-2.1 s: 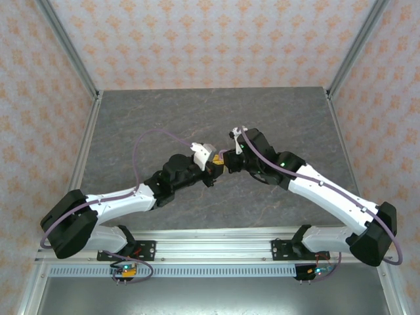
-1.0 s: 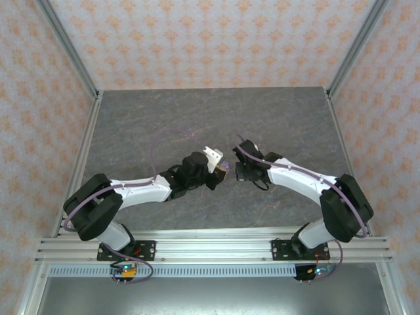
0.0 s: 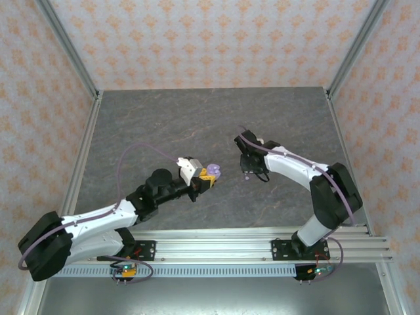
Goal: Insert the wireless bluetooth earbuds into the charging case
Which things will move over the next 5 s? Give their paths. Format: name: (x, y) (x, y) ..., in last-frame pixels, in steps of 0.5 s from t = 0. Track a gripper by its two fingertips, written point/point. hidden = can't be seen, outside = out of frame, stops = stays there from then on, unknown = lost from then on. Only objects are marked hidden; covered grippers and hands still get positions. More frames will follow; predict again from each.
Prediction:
purple earbud: (247, 177) hidden hidden (233, 177) hidden hidden hidden hidden hidden hidden hidden
robot's right gripper: (250, 167)/(254, 167) (250, 177)/(252, 177) (236, 174)/(238, 174) (231, 164)/(236, 164) (229, 174)/(241, 169) (226, 178)/(236, 173) (227, 180)/(236, 175) (228, 177)/(236, 174) (229, 177)/(234, 175) (229, 177)/(233, 175) (232, 176)/(235, 175)

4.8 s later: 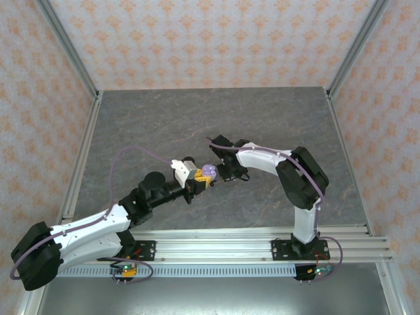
purple charging case: (209, 172) (211, 170) (213, 166) (215, 161) (216, 155) (217, 154) (216, 154) (216, 154) hidden hidden hidden
robot's left gripper: (207, 174)/(209, 177) (210, 172)/(212, 175) (213, 168)/(215, 171) (214, 165)/(216, 167) (216, 156)/(218, 159) stops
robot's right gripper: (230, 176)/(233, 175) (239, 173)/(242, 172) (236, 162)/(239, 162) (230, 149)/(233, 149) (219, 145)/(222, 144) (216, 146)/(219, 145) (215, 146)/(218, 145) (215, 147)/(218, 146) (215, 148)/(218, 146) (214, 150)/(218, 148) (214, 150)/(223, 147)

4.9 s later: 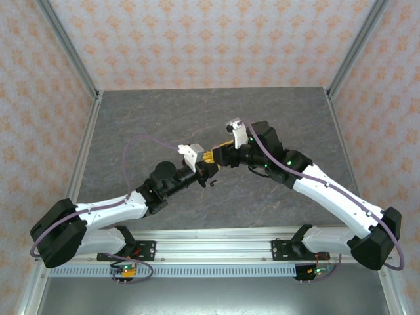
purple charging case: hidden (222, 160) (222, 164) (220, 163) (219, 159) (218, 145) (217, 130) (220, 127) (222, 125) hidden (220, 123)
robot's left gripper: (218, 155)/(220, 158) (220, 162)/(222, 165) (219, 166)/(221, 169) (219, 165)/(221, 168) (219, 160)/(221, 163) (214, 144)/(217, 146) (218, 130)/(221, 130) (222, 127)/(224, 127) (219, 124)/(222, 124) (208, 125)/(221, 125) (178, 126)/(196, 128)
robot's right gripper: (212, 151)/(220, 147) (225, 144)/(230, 143) (221, 151)/(224, 150) (219, 152)/(221, 152) (221, 152)/(224, 151) (249, 143)/(253, 143) (258, 157)/(262, 157) (256, 161)/(261, 161) stops

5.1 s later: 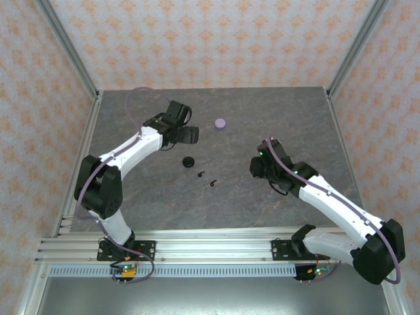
black charging case: (188, 161) (188, 161) hidden hidden hidden hidden hidden hidden (215, 156) stops
robot's left gripper: (174, 133)/(193, 135) (179, 154)/(198, 160) (179, 160)/(195, 163) (184, 161)/(194, 163) (202, 155)/(211, 159) (212, 153)/(222, 160) (205, 153)/(218, 162) (190, 156)/(203, 163) (190, 148)/(201, 149) (200, 152)/(209, 152) (204, 153)/(212, 152)
robot's right gripper: (254, 164)/(260, 165) (254, 164)/(260, 165) (254, 164)/(260, 165) (254, 164)/(261, 165) (259, 166)/(265, 167) (259, 169)/(265, 170) (257, 170)/(263, 171) (250, 173)/(256, 173) (228, 159)/(234, 161) (220, 154)/(224, 156) (219, 155)/(222, 157)

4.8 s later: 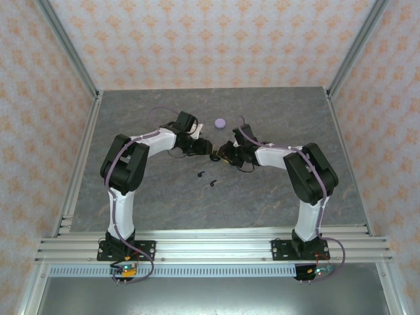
black charging case: (215, 156) (215, 155) (215, 155) (215, 155) (215, 155) (213, 151) (213, 142) (214, 136) (214, 136) (213, 136) (212, 140)
robot's left gripper: (202, 153)/(211, 152) (206, 153)/(215, 151) (210, 154)/(216, 153) (211, 154)/(216, 153) (212, 154)/(215, 153) (209, 154)/(212, 153) (203, 137)/(206, 137) (208, 134)/(211, 135) (209, 135)/(212, 136) (209, 135)/(213, 137) (210, 143)/(216, 147)
robot's right gripper: (219, 155)/(223, 158) (219, 154)/(222, 156) (220, 154)/(221, 156) (220, 154)/(222, 156) (220, 154)/(222, 156) (226, 149)/(231, 153) (228, 138)/(236, 139) (220, 138)/(226, 138) (217, 137)/(221, 137) (217, 137)/(219, 136) (216, 140)/(218, 139)

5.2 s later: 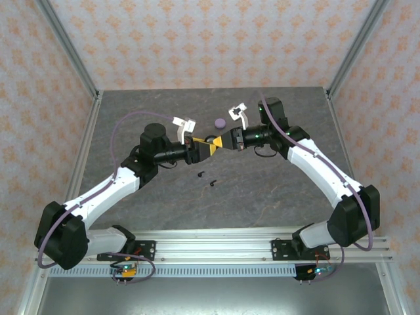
black charging case: (211, 142) (212, 142) (212, 143) (213, 144) (213, 143) (215, 146) (218, 148) (208, 152) (203, 153) (199, 154) (199, 154)
robot's left gripper: (210, 144)/(215, 147) (212, 145)/(215, 147) (213, 146)/(215, 147) (214, 148)/(215, 149) (213, 146)/(215, 148) (217, 149)/(219, 152) (217, 152)/(219, 154) (208, 156)/(210, 159) (201, 158)/(203, 161) stops
robot's right gripper: (216, 142)/(217, 142) (216, 143)/(217, 143) (217, 144)/(218, 144) (216, 147)/(219, 145) (219, 146)/(227, 142) (220, 146)/(228, 142) (223, 139)/(235, 137) (235, 146)/(246, 147) (219, 177)/(225, 177) (210, 184)/(213, 184) (205, 182)/(213, 180)

